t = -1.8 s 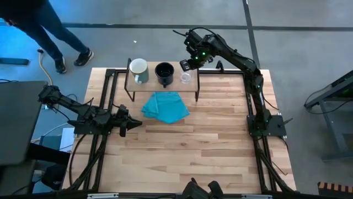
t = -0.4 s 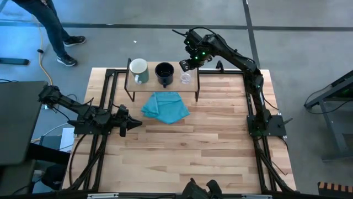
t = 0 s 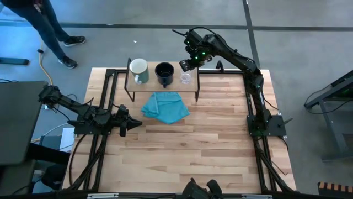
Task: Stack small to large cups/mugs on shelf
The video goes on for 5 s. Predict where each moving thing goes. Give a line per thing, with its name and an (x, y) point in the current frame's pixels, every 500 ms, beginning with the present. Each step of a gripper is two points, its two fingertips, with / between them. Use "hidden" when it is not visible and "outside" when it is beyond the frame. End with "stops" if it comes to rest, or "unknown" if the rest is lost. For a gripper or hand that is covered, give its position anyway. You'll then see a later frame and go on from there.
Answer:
robot's left gripper: (142, 124)/(142, 124) (142, 124)/(142, 124) (142, 123)/(142, 124) (142, 123)/(142, 124) (142, 123)/(142, 124) (142, 122)/(142, 122) (142, 121)/(142, 121) (142, 118)/(142, 119) (142, 112)/(142, 113) (137, 100)/(138, 101) (140, 106)/(140, 107)
robot's right gripper: (187, 70)/(191, 68) (187, 69)/(191, 68) (190, 64)/(194, 63) (197, 56)/(201, 55) (207, 53)/(210, 50) (218, 58)/(220, 52) (231, 65)/(232, 59) (237, 70)/(238, 65) (233, 75)/(233, 70) (226, 74)/(226, 72) (224, 80)/(225, 75)

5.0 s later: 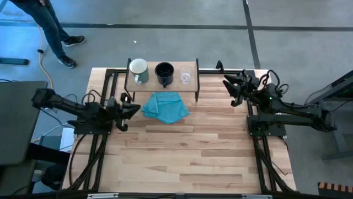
robot's right gripper: (224, 80)/(225, 75) (226, 81)/(227, 77) (226, 81)/(227, 76) (225, 81)/(226, 76) (225, 84)/(225, 79) (223, 85)/(224, 80) (224, 85)/(225, 80) (224, 87)/(225, 82) (221, 91)/(221, 86) (233, 96)/(233, 90) (239, 99)/(239, 93)

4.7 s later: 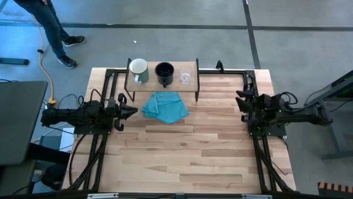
robot's right gripper: (237, 97)/(237, 91) (239, 99)/(239, 93) (243, 98)/(244, 93) (256, 99)/(256, 93) (245, 99)/(245, 93) (229, 110)/(228, 105) (223, 116)/(222, 112) stops

